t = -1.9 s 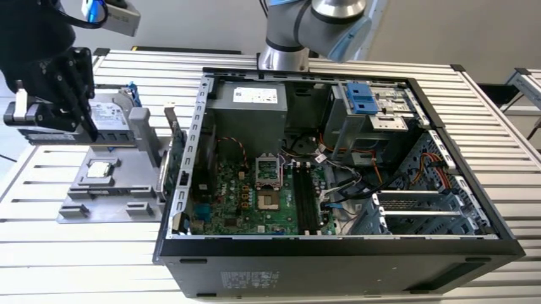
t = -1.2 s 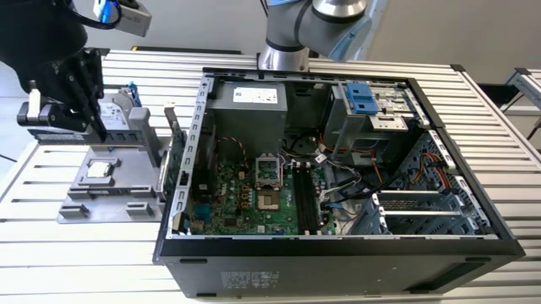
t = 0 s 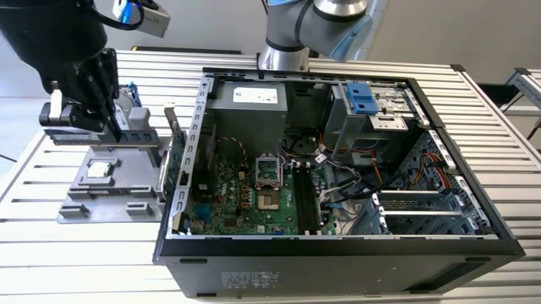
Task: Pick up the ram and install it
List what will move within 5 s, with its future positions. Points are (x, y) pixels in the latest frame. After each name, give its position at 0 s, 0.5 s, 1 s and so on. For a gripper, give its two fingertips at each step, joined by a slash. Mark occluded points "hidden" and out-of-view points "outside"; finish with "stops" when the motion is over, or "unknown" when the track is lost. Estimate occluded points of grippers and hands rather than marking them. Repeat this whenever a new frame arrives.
RAM stick: (103, 138) (109, 138) (116, 138) (122, 138) (128, 138) (134, 138) (140, 138) (146, 138) (151, 139) (157, 139) (162, 139)
gripper: (114, 139)/(114, 139) (120, 139)/(120, 139) (126, 139)/(126, 139) (133, 139)/(133, 139) (139, 139)/(139, 139) (145, 139)/(145, 139) (150, 139)/(150, 139) (156, 139)/(156, 139) (162, 139)/(162, 139) (168, 139)/(168, 139) (173, 140)/(173, 140)

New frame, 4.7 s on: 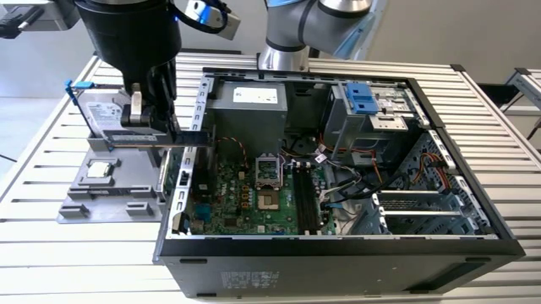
RAM stick: (160, 139) (163, 139) (168, 139) (175, 139) (182, 139) (190, 139) (197, 139) (204, 139) (211, 139) (217, 139) (223, 139)
gripper: (170, 139)/(170, 139) (175, 140)/(175, 140) (179, 140)/(179, 140) (186, 140)/(186, 140) (193, 140)/(193, 140) (200, 140)/(200, 140) (208, 140)/(208, 140) (214, 140)/(214, 140) (220, 140)/(220, 140) (226, 140)/(226, 140) (232, 140)/(232, 140)

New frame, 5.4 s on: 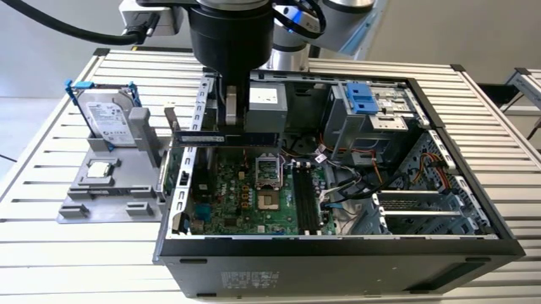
RAM stick: (227, 139) (232, 139) (237, 139) (243, 139) (250, 139) (258, 139) (267, 139) (276, 139) (286, 139) (296, 139) (306, 140)
gripper: (236, 140)/(236, 140) (242, 140)/(242, 140) (247, 140)/(247, 140) (253, 141)/(253, 141) (260, 141)/(260, 141) (268, 141)/(268, 141) (277, 141)/(277, 141) (286, 141)/(286, 141) (295, 141)/(295, 141) (304, 141)/(304, 141) (314, 141)/(314, 141)

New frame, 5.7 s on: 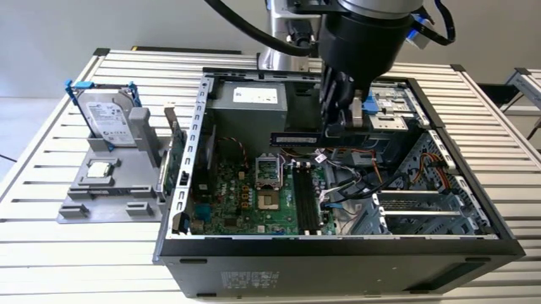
RAM stick: (320, 140) (330, 140) (337, 140) (344, 140) stops
gripper: (327, 142)/(327, 142) (335, 142)/(335, 142) (342, 142)/(342, 142) (349, 142)/(349, 142) stops

